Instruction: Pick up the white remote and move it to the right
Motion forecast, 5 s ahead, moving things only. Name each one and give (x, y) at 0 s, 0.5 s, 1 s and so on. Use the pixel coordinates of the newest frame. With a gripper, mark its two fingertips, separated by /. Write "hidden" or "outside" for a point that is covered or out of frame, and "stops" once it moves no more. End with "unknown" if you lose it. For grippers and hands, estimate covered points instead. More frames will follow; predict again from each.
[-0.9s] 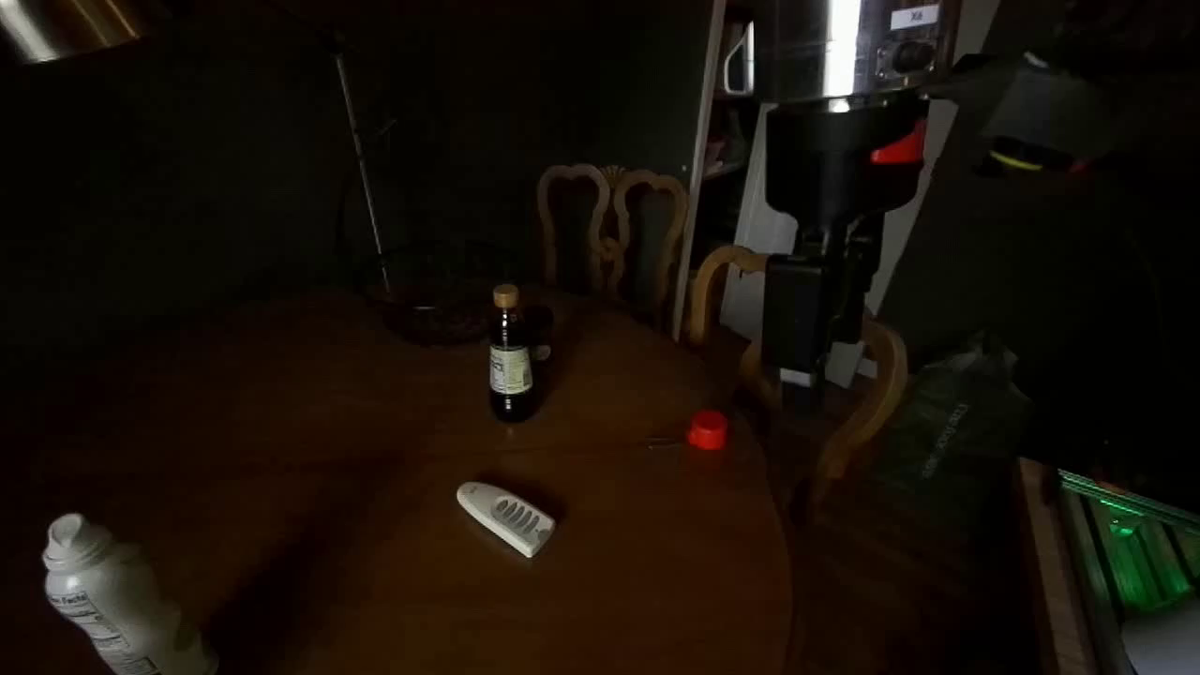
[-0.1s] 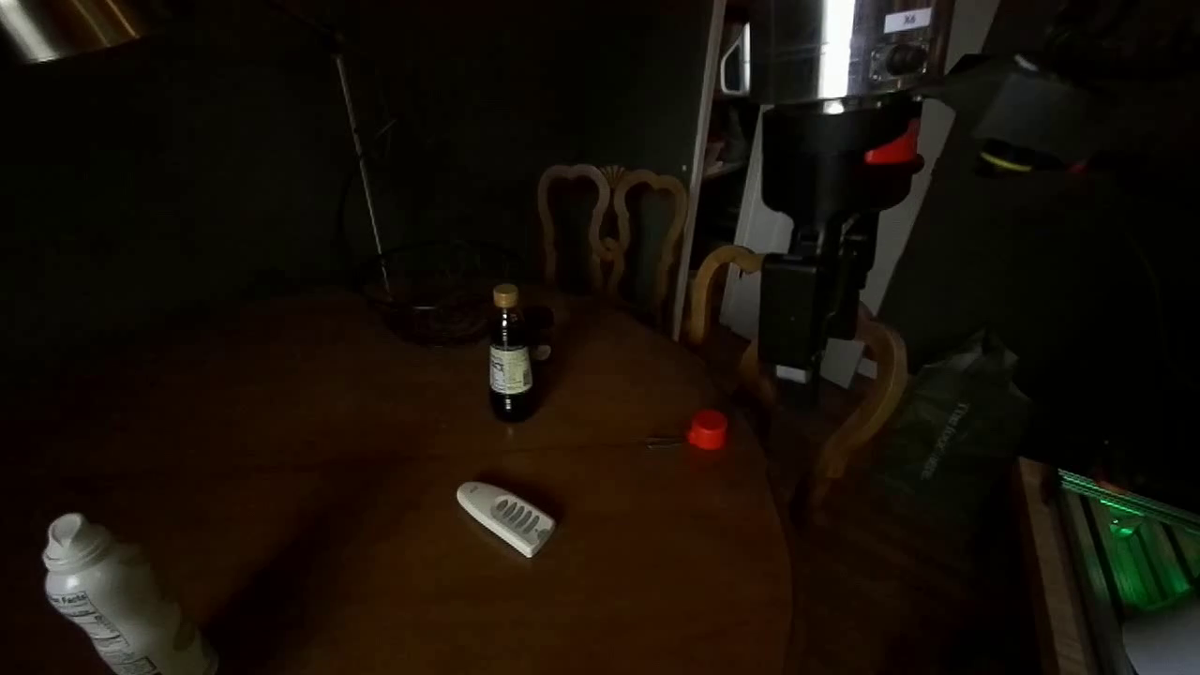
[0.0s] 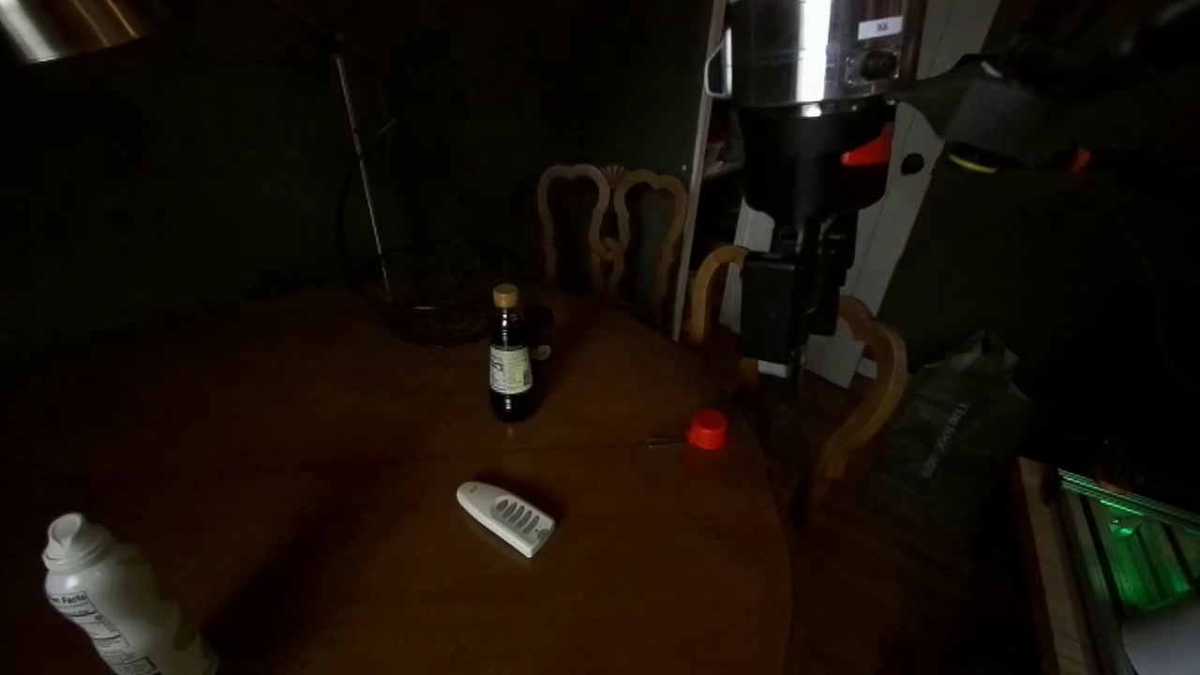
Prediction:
white remote: (506, 518) (506, 518) (506, 518) (506, 518) (506, 518) (506, 518) (506, 518) (506, 518) (506, 518) (504, 510) (518, 432)
black robot gripper: (776, 399)/(801, 360) (668, 392)/(702, 346) (617, 412)/(656, 360) (604, 422)/(645, 369) (591, 448)/(634, 393) (541, 545)/(592, 480) (509, 547)/(559, 485) (492, 547)/(538, 493) (480, 535)/(518, 493) (475, 517)/(503, 487) (490, 435)/(511, 413)

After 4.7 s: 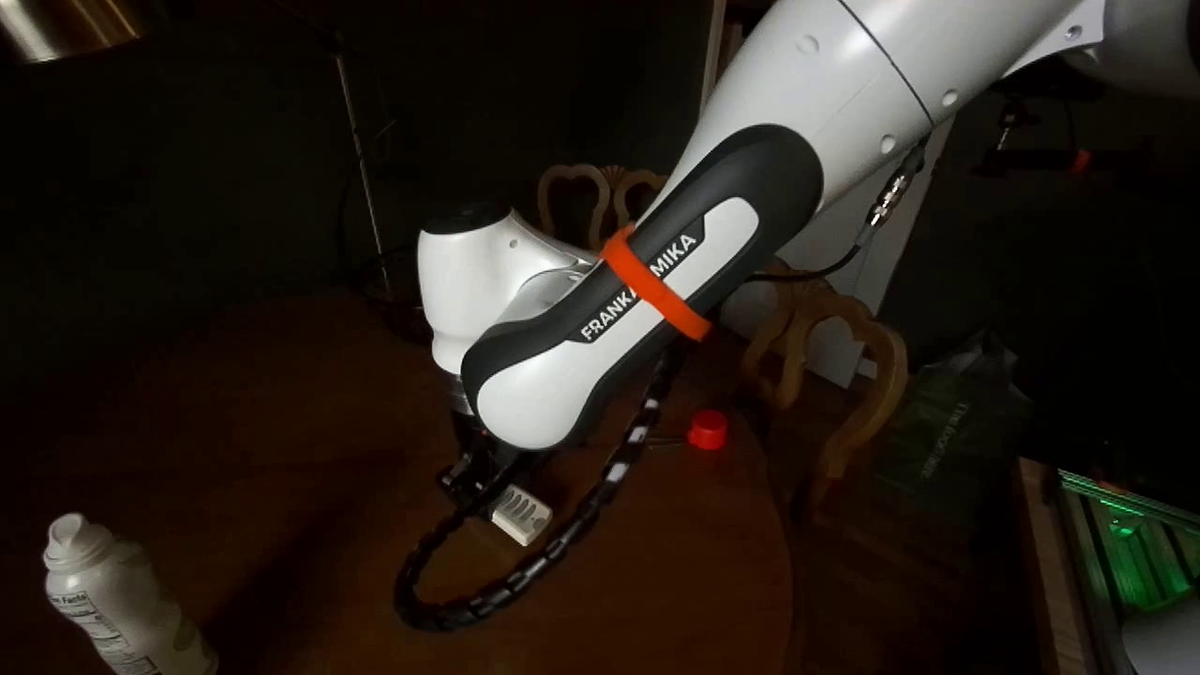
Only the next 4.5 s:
white remote: (503, 504) (532, 369) (571, 269) (596, 240) (609, 246) (620, 261) (621, 302) (620, 323) (619, 334) (620, 340)
black robot gripper: (476, 506)/(497, 482) (502, 373)/(524, 352) (542, 274)/(563, 256) (569, 244)/(590, 228) (584, 248)/(606, 234) (597, 260)/(620, 247) (600, 299)/(624, 287) (599, 319)/(627, 309) (598, 330)/(631, 321) (582, 305)/(636, 294)

